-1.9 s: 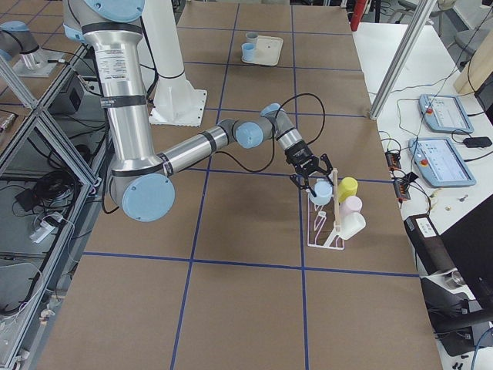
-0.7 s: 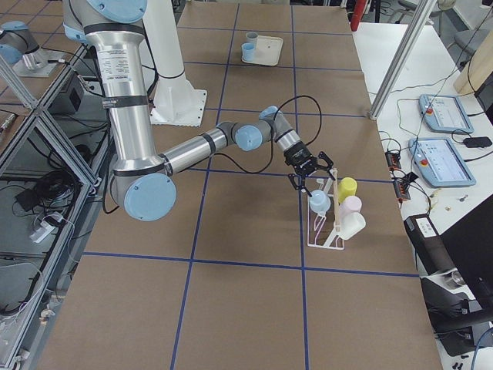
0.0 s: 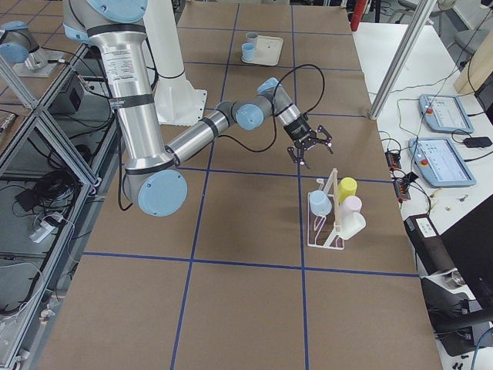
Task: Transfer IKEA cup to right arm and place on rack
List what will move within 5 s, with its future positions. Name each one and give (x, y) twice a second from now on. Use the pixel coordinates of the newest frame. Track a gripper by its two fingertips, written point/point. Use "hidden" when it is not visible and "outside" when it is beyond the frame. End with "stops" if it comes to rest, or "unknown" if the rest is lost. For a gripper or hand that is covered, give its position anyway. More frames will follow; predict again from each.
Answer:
robot's left gripper: outside (277, 2)/(271, 8) (269, 18)/(263, 23) (261, 28)/(256, 33) (258, 32)/(255, 36) stops
robot's right gripper: (310, 168)/(331, 154) (293, 135)/(313, 133) (280, 109)/(295, 118) (276, 106)/(291, 116) stops

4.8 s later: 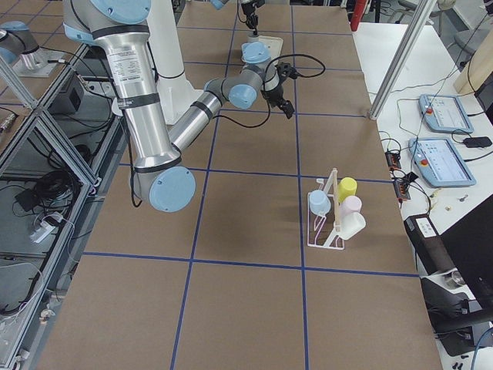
grey cup: (251, 39) (256, 33) (262, 27) (263, 28) (262, 32) (260, 37) (256, 43) (255, 47) (254, 50) stops
robot's left gripper: (256, 34)/(256, 35) (258, 29)/(258, 29) (263, 20)/(263, 20) (269, 18)/(269, 18) (267, 27)/(267, 27) (262, 35)/(262, 35) (259, 42)/(259, 42) (259, 47)/(259, 47) (256, 50)/(256, 50) stops
robot's right gripper: (275, 107)/(289, 117) (275, 104)/(290, 113) (274, 92)/(291, 100) (261, 80)/(278, 87) (249, 68)/(265, 75) (244, 65)/(261, 70) (244, 62)/(261, 68) (244, 61)/(261, 66) (246, 59)/(263, 65) stops

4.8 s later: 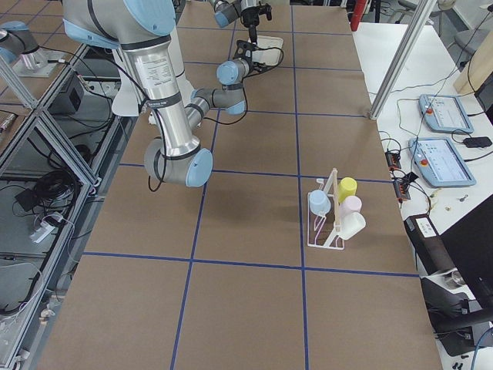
grey cup: (253, 52) (253, 52) (258, 54) (263, 56) (277, 70) (299, 95) (316, 121) (319, 149) (319, 158) (320, 167) (320, 175)
robot's left gripper: (255, 52)/(255, 52) (255, 52)/(255, 52) (258, 51)/(256, 46) (270, 42)/(267, 38) (282, 19)/(275, 22) (284, 2)/(275, 7) stops
robot's right gripper: (247, 59)/(263, 64) (249, 59)/(262, 63) (250, 61)/(262, 65) (254, 64)/(266, 68) (273, 75)/(285, 79) (297, 98)/(311, 94) (310, 130)/(327, 122) (313, 154)/(331, 146) (318, 171)/(335, 162) (316, 175)/(332, 167) (314, 180)/(330, 172)

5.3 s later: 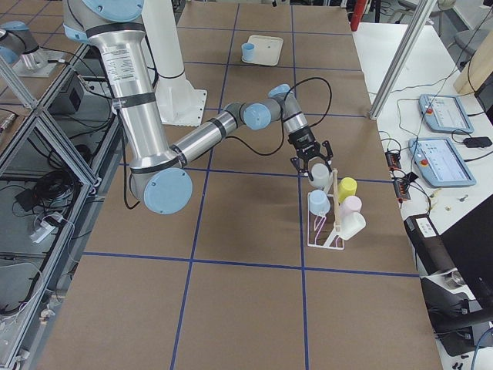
grey cup: (320, 176) (319, 180) (318, 184) stops
robot's left gripper: (283, 1)/(275, 6) (283, 1)/(275, 6) (283, 1)/(275, 6) (283, 1)/(275, 6) (279, 3)/(272, 8) (271, 20)/(265, 24) (259, 35)/(254, 40) (254, 42)/(250, 47) (253, 46)/(252, 47) (255, 43)/(255, 43) (259, 34)/(259, 34)
robot's right gripper: (313, 181)/(329, 173) (312, 183)/(327, 175) (309, 182)/(329, 172) (312, 170)/(333, 158) (303, 146)/(324, 137) (289, 112)/(307, 112) (278, 80)/(293, 87) (274, 75)/(288, 83) (274, 76)/(289, 84) (273, 77)/(288, 85) (267, 73)/(282, 82)

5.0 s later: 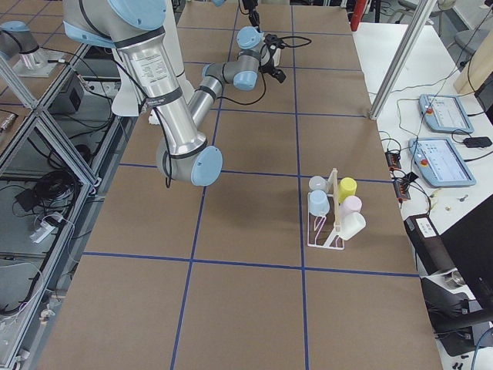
light blue cup: hidden (257, 35) (258, 41) (259, 48) (257, 54) (257, 58) (257, 59) (257, 61) (269, 71) (281, 82) (292, 97)
robot's left gripper: (259, 33)/(259, 34) (259, 32)/(259, 32) (262, 37)/(262, 37) (260, 47)/(260, 46) (259, 53)/(258, 53) (258, 57)/(258, 57) (258, 59)/(258, 59) (260, 58)/(259, 57) (272, 47)/(269, 46) (280, 24)/(274, 28) (283, 1)/(276, 8)
robot's right gripper: (266, 73)/(281, 81) (257, 71)/(273, 78) (248, 70)/(265, 75) (245, 67)/(262, 71) (245, 66)/(262, 70) (245, 65)/(262, 69) (246, 65)/(261, 69) (249, 66)/(261, 69) (254, 71)/(266, 75) (269, 82)/(281, 85) (285, 101)/(299, 98)

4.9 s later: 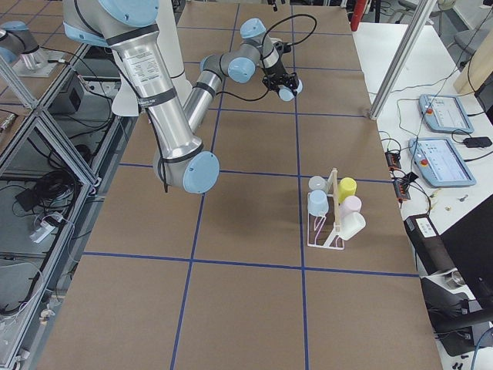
light blue cup: (290, 90) (297, 127) (304, 159) (313, 182) (322, 204) (324, 212) (324, 214) (323, 216) (321, 218) stops
robot's right gripper: (281, 96)/(295, 95) (292, 134)/(308, 126) (296, 170)/(312, 160) (303, 192)/(320, 182) (318, 212)/(334, 202) (319, 221)/(335, 211) (319, 220)/(335, 210) (317, 223)/(333, 213) (316, 223)/(332, 213) (313, 221)/(331, 209) (314, 215)/(334, 201)

